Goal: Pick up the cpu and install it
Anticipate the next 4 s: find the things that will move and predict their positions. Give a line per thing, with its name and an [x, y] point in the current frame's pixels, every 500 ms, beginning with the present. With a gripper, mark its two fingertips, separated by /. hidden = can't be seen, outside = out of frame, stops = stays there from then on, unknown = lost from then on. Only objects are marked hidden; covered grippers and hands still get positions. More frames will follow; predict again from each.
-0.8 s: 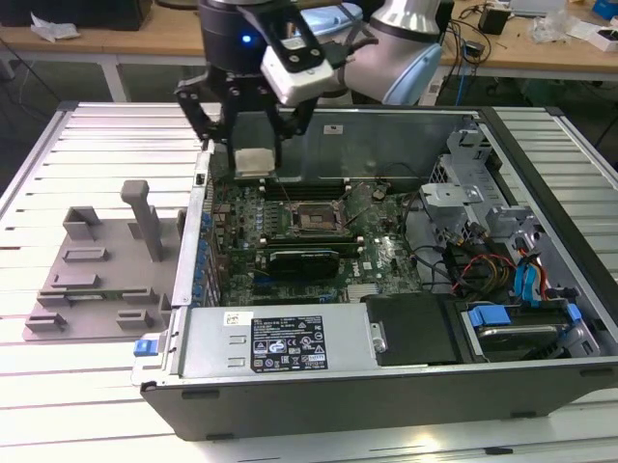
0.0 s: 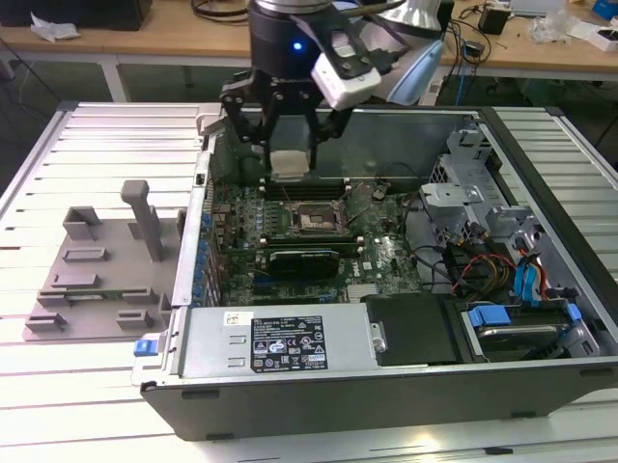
square silver CPU: [290, 163] [303, 162] [315, 161] [328, 160] [341, 159] stops
gripper: [307, 171]/[271, 173] [325, 171]/[290, 173] [336, 166]/[301, 168] [347, 166]/[313, 168] [357, 165]/[324, 167] stops

